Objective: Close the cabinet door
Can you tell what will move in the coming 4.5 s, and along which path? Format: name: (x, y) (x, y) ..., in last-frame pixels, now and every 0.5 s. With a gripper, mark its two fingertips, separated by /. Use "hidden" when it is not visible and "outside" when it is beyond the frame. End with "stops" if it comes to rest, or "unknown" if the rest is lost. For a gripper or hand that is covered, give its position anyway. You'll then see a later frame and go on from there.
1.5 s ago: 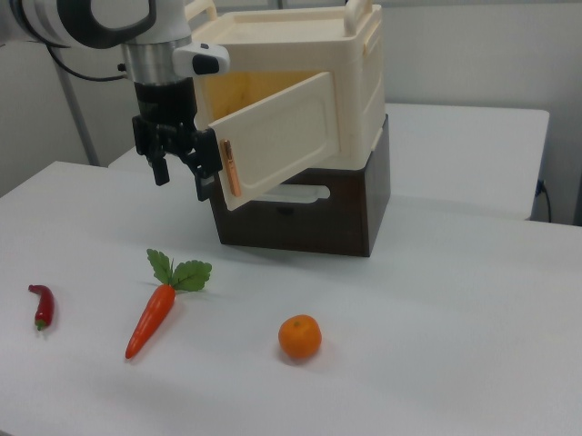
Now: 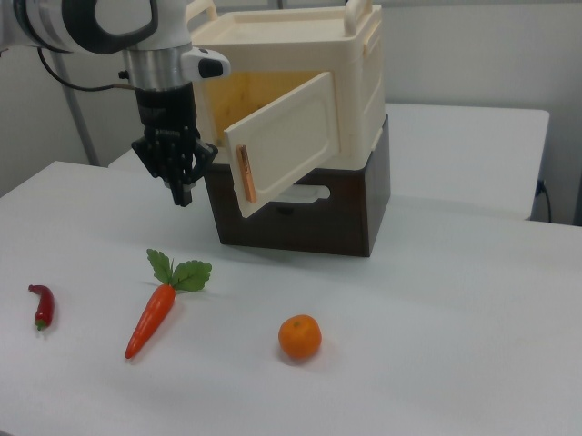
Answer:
cream cabinet door with copper handle: (285, 142) (278, 138) (271, 134) (268, 127) (267, 119) (269, 114) stops
gripper: (188, 205)/(182, 203) (227, 194)/(226, 194) (256, 177)/(255, 177) (234, 161)/(233, 162) (228, 137)/(228, 137) (238, 131)/(238, 131) (238, 122)/(237, 122) (233, 143)/(232, 143) (218, 185)/(210, 182) (212, 194)/(180, 182)

